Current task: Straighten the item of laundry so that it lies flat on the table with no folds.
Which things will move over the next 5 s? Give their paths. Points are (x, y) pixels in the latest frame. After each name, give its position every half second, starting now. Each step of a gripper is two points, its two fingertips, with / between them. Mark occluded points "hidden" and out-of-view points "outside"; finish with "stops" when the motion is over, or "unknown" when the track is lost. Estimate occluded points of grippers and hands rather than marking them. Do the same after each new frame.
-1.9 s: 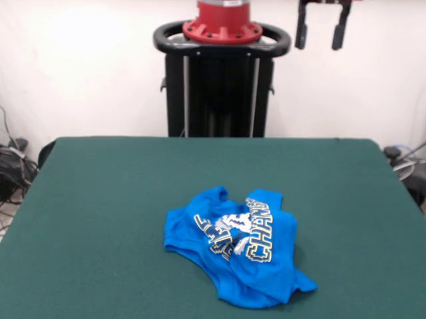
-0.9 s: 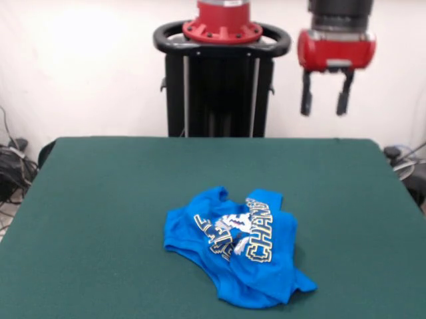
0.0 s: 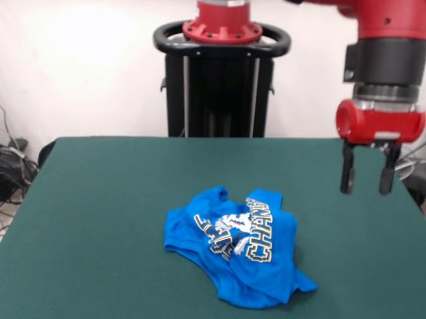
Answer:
blue printed T-shirt: (242, 245) (242, 245) (242, 245) (242, 245) (242, 245) (242, 245) (240, 244) (246, 239) (260, 223) (273, 206) (284, 191)
gripper: (384, 187)/(358, 187) (350, 212)/(325, 212) (324, 216)/(301, 216) (294, 208)/(274, 207) (276, 200)/(257, 199) (255, 203)/(237, 201) (251, 208)/(234, 207) (258, 202)/(258, 202) (288, 160)/(288, 160) (314, 142)/(314, 142) (332, 138)/(332, 138)

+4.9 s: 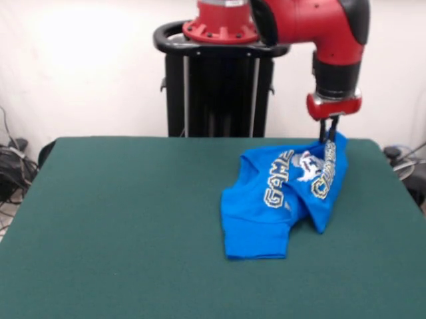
blue printed T-shirt: (282, 193) (297, 179) stops
gripper: (331, 138)/(331, 138) (352, 131)/(350, 132) (367, 122)/(349, 124) (348, 105)/(330, 103) (334, 133)/(314, 129) (315, 156)/(296, 152) (290, 155)/(273, 151) (271, 162)/(255, 159) (272, 162)/(256, 160) (270, 162)/(256, 158) (262, 162)/(249, 158)

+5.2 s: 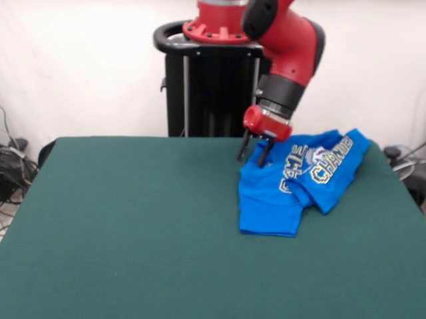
blue printed T-shirt: (296, 177) (280, 181) (256, 183) (240, 185) (225, 187) (198, 190) (183, 191) (182, 191) (182, 191) (185, 192) (192, 192)
gripper: (256, 163)/(243, 159) (230, 170)/(217, 164) (201, 175)/(187, 169) (183, 181)/(169, 178) (170, 186)/(157, 186) (139, 190)/(127, 192) (109, 187)/(96, 190) (113, 175)/(97, 176) (165, 163)/(148, 164) (218, 170)/(202, 173) (260, 175)/(245, 179)

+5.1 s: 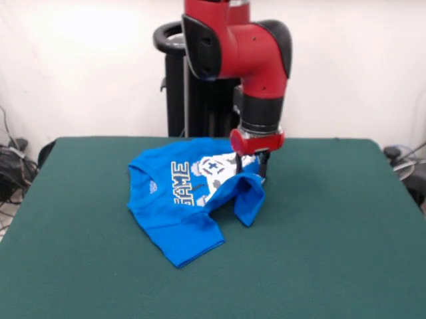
blue printed T-shirt: (194, 192) (194, 192) (194, 192) (192, 192) (192, 192) (192, 192) (190, 192) (184, 192) (180, 192) (181, 192) (187, 192)
gripper: (260, 176)/(246, 179) (260, 176)/(245, 179) (258, 175)/(243, 178) (253, 172)/(237, 176) (247, 147)/(229, 151) (263, 170)/(250, 172) (245, 178)/(245, 178) (227, 174)/(227, 174) (207, 174)/(207, 174) (210, 177)/(210, 177) (237, 173)/(237, 173)

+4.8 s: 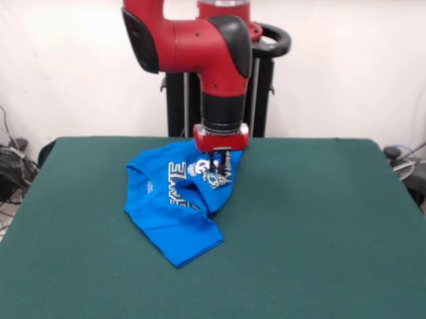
blue printed T-shirt: (183, 192) (192, 193) (192, 193) (192, 193) (192, 193) (192, 193) (192, 193) (194, 193) (192, 193) (187, 192) (186, 192)
gripper: (222, 175)/(222, 175) (276, 167)/(276, 167) (322, 158)/(322, 158) (330, 156)/(330, 156) (302, 149)/(302, 149) (261, 162)/(261, 162) (233, 175)/(233, 175) (238, 186)/(238, 186) (232, 184)/(232, 184) (195, 161)/(195, 161) (190, 163)/(190, 163)

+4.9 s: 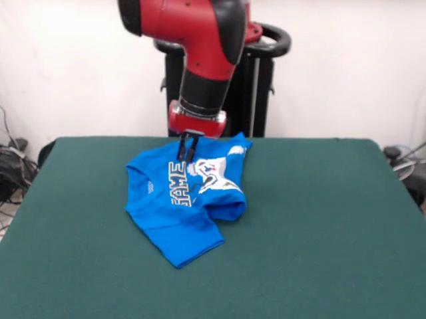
blue printed T-shirt: (186, 192) (186, 192) (189, 193) (189, 193) (189, 193) (189, 193) (189, 193) (187, 193) (179, 194) (163, 197) (138, 201)
gripper: (188, 159)/(188, 159) (200, 170)/(200, 170) (216, 184)/(216, 184) (214, 179)/(214, 179) (196, 164)/(196, 164) (185, 171)/(185, 171) (190, 184)/(190, 184) (187, 186)/(187, 186) (166, 185)/(166, 185) (148, 189)/(148, 189) (123, 194)/(123, 194)

